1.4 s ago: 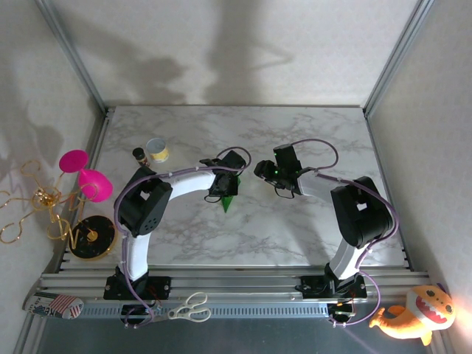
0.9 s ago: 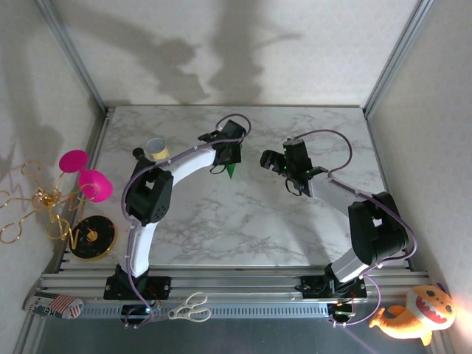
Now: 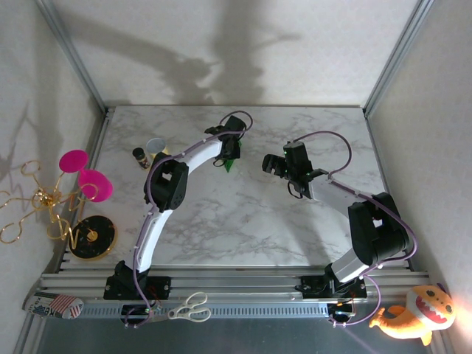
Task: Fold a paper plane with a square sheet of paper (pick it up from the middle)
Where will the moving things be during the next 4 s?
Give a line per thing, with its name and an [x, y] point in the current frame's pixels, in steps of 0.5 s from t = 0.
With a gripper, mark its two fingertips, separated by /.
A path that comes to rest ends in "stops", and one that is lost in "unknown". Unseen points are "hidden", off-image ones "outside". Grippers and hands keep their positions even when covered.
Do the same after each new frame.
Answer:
robot's left gripper: [226, 154]/[230, 154] [226, 154]/[232, 154] [225, 154]/[233, 154] [224, 150]/[233, 150] [218, 133]/[229, 131] [155, 152]/[183, 144] [122, 184]/[149, 174] [131, 177]/[157, 172] [134, 168]/[159, 163]
robot's right gripper: [269, 162]/[291, 168] [269, 162]/[291, 168] [268, 164]/[290, 170] [267, 163]/[290, 169] [270, 152]/[293, 158] [301, 138]/[328, 143] [318, 161]/[344, 168] [317, 168]/[343, 172] [316, 169]/[342, 171]

